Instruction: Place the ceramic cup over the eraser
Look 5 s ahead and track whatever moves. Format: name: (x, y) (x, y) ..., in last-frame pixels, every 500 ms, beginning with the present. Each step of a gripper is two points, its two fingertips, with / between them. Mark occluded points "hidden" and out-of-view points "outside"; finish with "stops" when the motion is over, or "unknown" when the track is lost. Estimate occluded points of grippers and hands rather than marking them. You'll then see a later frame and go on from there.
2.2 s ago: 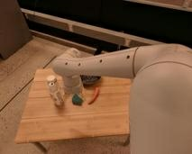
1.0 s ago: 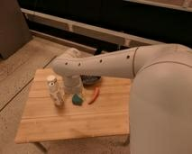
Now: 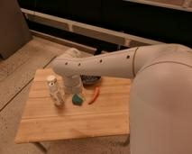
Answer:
robot's right gripper: (66, 103)/(85, 101) (64, 104)/(83, 103) (64, 96)/(83, 95) (64, 88)/(81, 82) (63, 88)/(80, 81) (62, 79)/(77, 74) (53, 76)/(67, 68) (51, 76)/(65, 67) (43, 82)/(55, 72) (42, 83)/(53, 72) (44, 84)/(56, 74)

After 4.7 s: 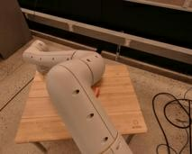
white ceramic cup: hidden hidden hidden (52, 79) (51, 78) hidden (43, 62) (42, 61) (48, 65) (58, 67) (54, 59)
robot's right gripper: (43, 83)/(54, 72) (45, 86)/(57, 77) (50, 85)/(56, 80) (51, 80)/(51, 79) (50, 79)/(51, 78) (48, 73)/(49, 72) (43, 62)/(44, 62) (42, 62)/(43, 61) (50, 69)/(51, 68) (60, 68)/(61, 67) (55, 60)/(56, 59)

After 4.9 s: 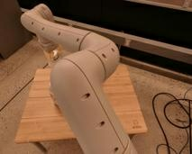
white ceramic cup: (54, 59) (54, 60) (58, 60) (61, 60) (65, 63) (68, 66) (71, 69) (70, 70) (69, 71) (69, 72) hidden
robot's right gripper: (56, 60)/(56, 59) (56, 61)/(56, 61) (55, 62)/(56, 61) (63, 64)/(64, 63) (66, 67)/(67, 67) (71, 69)/(72, 68) (72, 69)/(73, 69) (71, 70)/(72, 69) (69, 70)/(70, 70) (69, 72)/(70, 71) (70, 74)/(71, 73)

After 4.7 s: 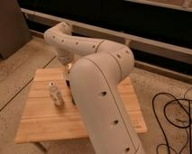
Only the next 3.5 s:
robot's right gripper: (69, 73)/(70, 72) (70, 75)/(71, 74) (71, 79)/(71, 78) (73, 78)/(73, 77) (72, 78)/(73, 77) (68, 81)/(75, 73) (67, 82)/(75, 73) (67, 79)/(74, 70)

